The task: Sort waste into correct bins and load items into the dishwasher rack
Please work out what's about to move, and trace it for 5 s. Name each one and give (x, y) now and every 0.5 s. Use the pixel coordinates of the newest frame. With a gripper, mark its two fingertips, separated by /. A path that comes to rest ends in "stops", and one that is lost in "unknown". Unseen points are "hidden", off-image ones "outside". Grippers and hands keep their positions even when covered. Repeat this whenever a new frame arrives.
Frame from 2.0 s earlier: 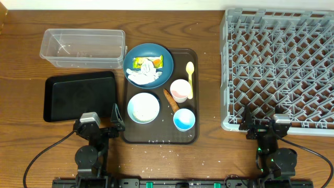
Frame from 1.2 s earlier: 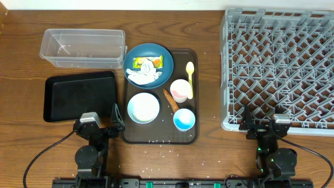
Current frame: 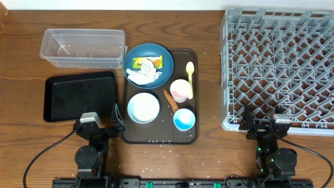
crumpled white napkin: (144, 73) (144, 73) (144, 73) (144, 73) (144, 73) (146, 74) (146, 66) (131, 49) (106, 41) (103, 54) (103, 54)
yellow snack wrapper: (148, 62) (148, 62) (148, 62) hidden hidden hidden (157, 58) (162, 56) stops
robot's left gripper: (88, 110)/(114, 105) (89, 109)/(115, 105) (87, 87)/(116, 84) (126, 51)/(152, 50) (139, 64)/(162, 63) (142, 72)/(158, 68) (152, 66)/(152, 66) (124, 40)/(124, 39) (96, 32)/(101, 30) (98, 36)/(116, 30) (142, 50)/(160, 54)
robot's right gripper: (246, 106)/(275, 107) (244, 104)/(273, 100) (244, 95)/(275, 90) (237, 79)/(266, 76) (232, 82)/(259, 80) stops

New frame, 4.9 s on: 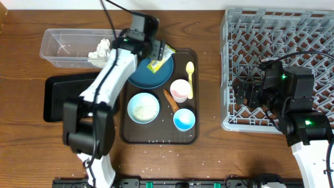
yellow snack wrapper: (161, 58) (161, 58) hidden hidden (114, 43) stops
light blue bowl: (144, 108) (144, 108) (144, 108) (144, 108) (144, 108) (144, 108) (143, 108) (140, 109) (135, 104) (101, 93) (86, 86)
white rice: (144, 111) (144, 111) (144, 111) (144, 111) (144, 111) (144, 111) (144, 111) (141, 113) (135, 107) (98, 99) (86, 100)
robot's left gripper: (142, 46)/(160, 50) (146, 59)/(162, 63) (154, 62)/(155, 63) (104, 25)/(106, 25) (92, 44)/(110, 42) (126, 84)/(145, 83) (148, 106)/(161, 107) (155, 113)/(157, 113) (152, 104)/(152, 104) (104, 83)/(104, 83) (81, 78)/(81, 78)

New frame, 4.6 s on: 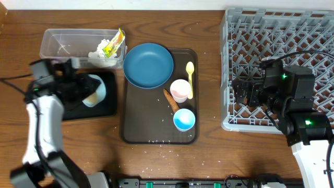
light blue bowl: (93, 91) (85, 85) (76, 79) (82, 81) (93, 81) (106, 84) (133, 99) (144, 110) (147, 111) stops
white rice: (90, 97) (85, 101) (79, 105) stops
robot's left gripper: (98, 82)/(98, 82) (78, 78)/(78, 78) (70, 73)/(70, 73) (69, 72)/(69, 72) (83, 72)/(83, 71) (100, 69)/(100, 68) (144, 95)/(145, 95) (160, 111)/(163, 111) (157, 103)/(173, 105) (168, 115)/(178, 117) (173, 118)/(174, 118)

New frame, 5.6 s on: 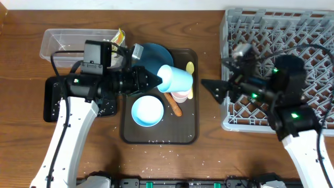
light blue cup: (175, 79) (176, 76) (177, 73) (194, 58) (220, 71) (245, 84) (239, 95) stops
pink cup: (180, 90) (180, 90) (180, 90) (180, 90) (180, 90) (180, 90) (180, 90) (180, 90) (178, 86) (171, 69) (166, 65)
robot's left gripper: (161, 81)/(162, 81) (164, 78)/(164, 78) (164, 79)/(165, 78) (160, 78)/(165, 75) (135, 79)/(144, 75) (125, 83)/(134, 79) (129, 82)/(141, 78) (158, 79)/(172, 80) (171, 86)/(172, 86) (155, 64)/(156, 64) (156, 66)/(156, 65)
robot's right gripper: (198, 81)/(214, 61) (183, 85)/(185, 61) (179, 86)/(178, 69) (197, 69)/(199, 57) (230, 78)/(243, 80) (242, 88)/(260, 88) (231, 94)/(256, 95) (233, 82)/(261, 83) (233, 79)/(262, 80) (199, 60)/(214, 50) (173, 71)/(177, 52)

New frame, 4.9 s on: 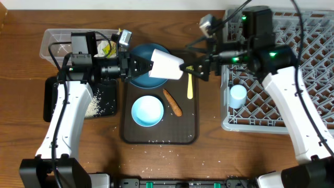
pink cup: (166, 65) (168, 64) (187, 65) (263, 77) (279, 92) (275, 94) (272, 95) stops
dark blue plate: (148, 65) (148, 65) (148, 65) (148, 65) (148, 65) (148, 65) (148, 65) (148, 66) (149, 66) (200, 49) (265, 28)
robot's left gripper: (156, 65)/(156, 65) (156, 66)/(156, 66) (153, 65)/(155, 62) (137, 74)/(143, 71) (137, 76)/(144, 74) (136, 75)/(143, 74) (139, 76)/(147, 75) (112, 75)/(121, 71) (95, 82)/(106, 76) (93, 83)/(107, 75) (92, 83)/(108, 75)
robot's right gripper: (178, 68)/(183, 49) (165, 74)/(167, 60) (181, 66)/(189, 58) (263, 81)/(280, 84) (269, 88)/(286, 92) (260, 89)/(288, 96) (243, 57)/(269, 61) (172, 45)/(191, 44) (169, 72)/(178, 72) (176, 69)/(176, 69) (261, 21)/(261, 21)

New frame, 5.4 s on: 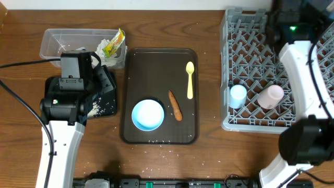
dark blue plate: (316, 10) hidden hidden (321, 23) (319, 23) (301, 26) (288, 29) hidden (279, 37) stops
robot's left gripper: (92, 82)/(108, 74) (92, 81)/(108, 73) (92, 78)/(108, 71) (92, 78)/(108, 70) (92, 78)/(108, 70) (92, 78)/(108, 70) (92, 78)/(108, 70) (92, 77)/(108, 69) (89, 78)/(106, 70) (78, 86)/(94, 77) (78, 87)/(94, 77)
robot's right gripper: outside outside outside outside outside (292, 28)/(316, 16) (291, 22)/(320, 9) (255, 22)/(286, 10) (170, 63)/(182, 58) (154, 104)/(163, 100) (161, 107)/(161, 107)

